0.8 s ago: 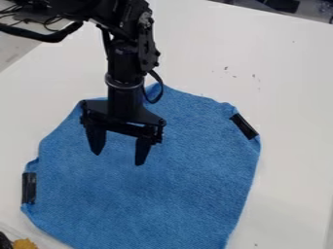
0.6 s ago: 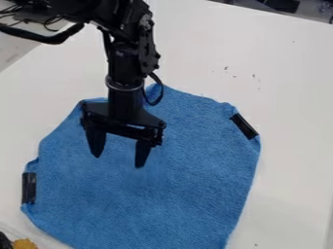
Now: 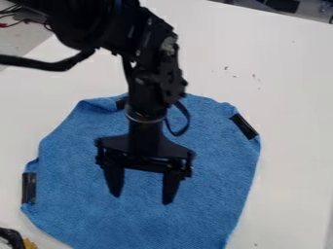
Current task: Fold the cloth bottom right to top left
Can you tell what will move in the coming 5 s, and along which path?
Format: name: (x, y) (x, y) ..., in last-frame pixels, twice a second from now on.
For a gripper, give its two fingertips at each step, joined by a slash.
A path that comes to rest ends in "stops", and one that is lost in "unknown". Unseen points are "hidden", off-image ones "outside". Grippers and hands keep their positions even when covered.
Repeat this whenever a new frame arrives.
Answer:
blue cloth: (146, 174) (146, 174) (146, 174) (146, 174) (146, 174) (146, 174) (146, 174) (146, 174) (148, 174) (141, 167) (134, 157)
black robot gripper: (117, 196)/(166, 204) outside outside outside outside outside outside outside outside outside (161, 190)/(168, 189)

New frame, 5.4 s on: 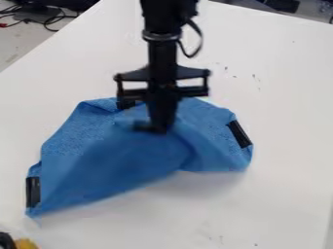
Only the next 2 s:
blue cloth: (134, 148) (136, 132) stops
black robot gripper: (158, 132)/(165, 132) (136, 105)/(142, 105) (121, 109)/(147, 107) (120, 123)/(160, 126) (125, 143)/(169, 152)

